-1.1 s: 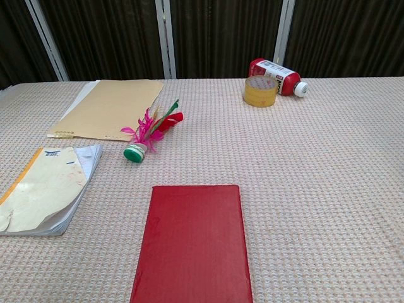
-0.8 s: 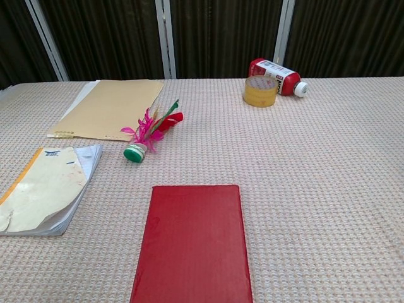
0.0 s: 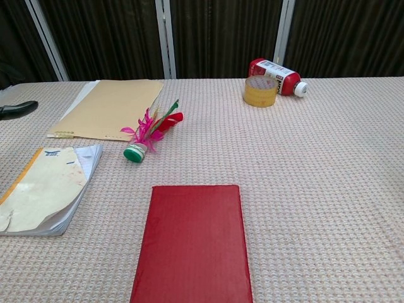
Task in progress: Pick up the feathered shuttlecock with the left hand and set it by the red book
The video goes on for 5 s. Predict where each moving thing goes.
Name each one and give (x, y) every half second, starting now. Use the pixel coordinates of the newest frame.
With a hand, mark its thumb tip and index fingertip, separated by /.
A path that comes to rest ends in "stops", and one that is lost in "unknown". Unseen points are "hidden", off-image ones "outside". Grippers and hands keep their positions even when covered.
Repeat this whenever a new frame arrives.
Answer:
feathered shuttlecock: (150, 133) (150, 133) (150, 133) (152, 134) (159, 135) (156, 133) (151, 134) (154, 133) (159, 133) (167, 133) (161, 135)
left robot hand: (38, 104)/(23, 78) (102, 101)/(82, 85) (147, 112)/(124, 97) (166, 131)/(144, 113) (187, 140)/(166, 122) (183, 132)/(161, 115) (167, 132)/(144, 115) (163, 140)/(140, 124) (177, 142)/(153, 126) (169, 136)/(152, 130) (157, 130)/(153, 132)

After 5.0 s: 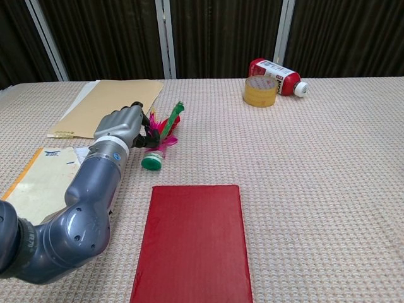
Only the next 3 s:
feathered shuttlecock: (161, 136) (162, 115) (173, 88) (148, 101) (134, 129) (134, 153) (129, 162)
left robot hand: (157, 131)/(153, 133) (158, 115)/(154, 113) (165, 88)/(160, 84) (136, 106)/(133, 99) (120, 140)/(118, 135) (120, 167)/(118, 159) (115, 191)/(109, 142)

